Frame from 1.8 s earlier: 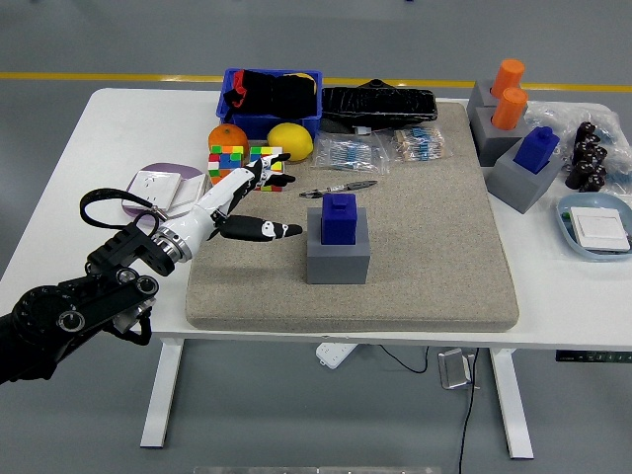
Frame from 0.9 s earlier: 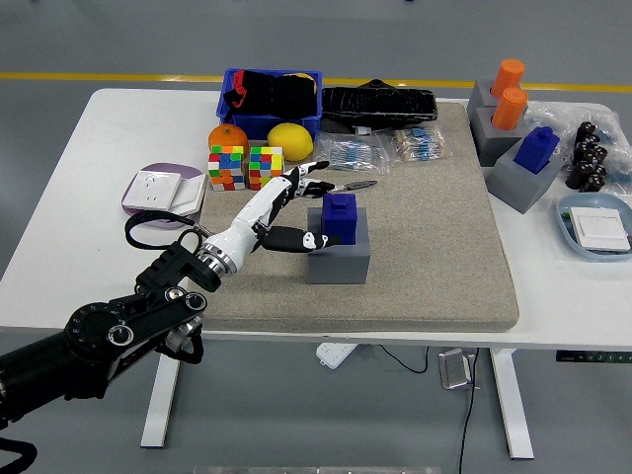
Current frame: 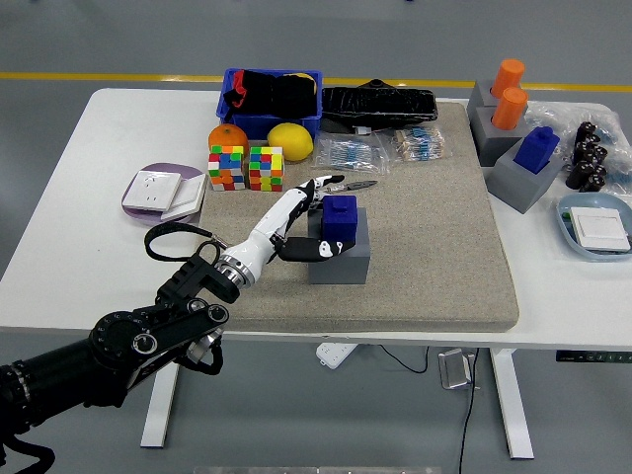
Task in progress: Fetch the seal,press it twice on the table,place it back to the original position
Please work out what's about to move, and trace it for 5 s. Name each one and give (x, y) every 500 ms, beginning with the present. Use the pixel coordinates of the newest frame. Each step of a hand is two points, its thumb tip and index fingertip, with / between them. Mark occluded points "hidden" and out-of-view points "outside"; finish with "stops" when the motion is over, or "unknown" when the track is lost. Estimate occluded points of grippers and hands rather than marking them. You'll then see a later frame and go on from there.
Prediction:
blue square seal: (340, 219) (341, 219) (340, 214) (336, 197) (273, 164) (256, 194) (243, 220) (243, 228) (251, 203) (294, 194) (332, 198)
white and black robot hand: (354, 242)/(344, 178) (353, 234)/(347, 174) (353, 225)/(347, 171) (351, 204)/(342, 153) (286, 172)/(275, 122) (270, 201)/(257, 154) (257, 226)/(242, 182) (257, 233)/(243, 190) (264, 210)/(249, 166) (307, 202)/(296, 154) (346, 208)/(339, 156)

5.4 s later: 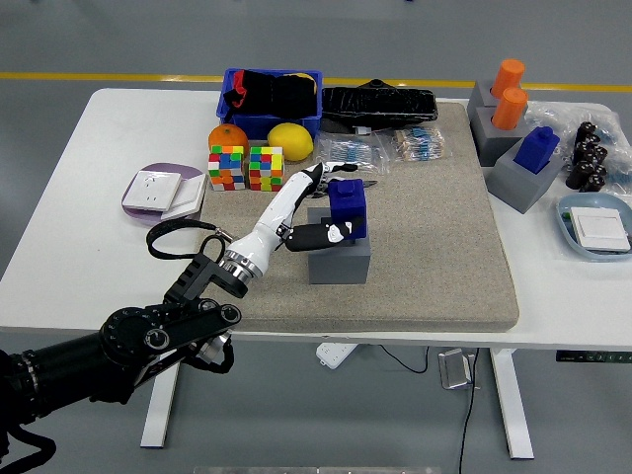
blue square seal: (348, 209) (352, 212) (344, 211) (339, 213) (338, 215) stops
white and black robot hand: (361, 221)/(357, 168) (366, 224)/(363, 172) (359, 221)/(355, 170) (354, 222)/(351, 172) (352, 226)/(350, 175) (353, 230)/(352, 180) (354, 233)/(353, 184) (355, 233)/(349, 179) (358, 230)/(340, 164) (302, 179)/(276, 127) (245, 139)/(212, 94)

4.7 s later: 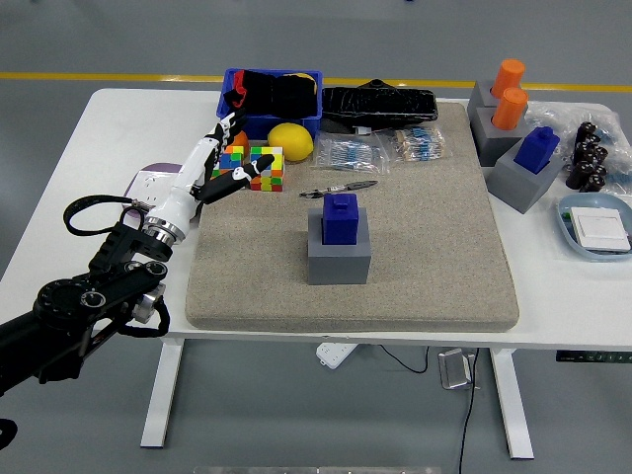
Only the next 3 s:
white and black robot hand: (273, 158)/(243, 111) (226, 127)/(192, 83) (204, 120)/(165, 76) (200, 121)/(162, 75) (204, 123)/(164, 77) stops

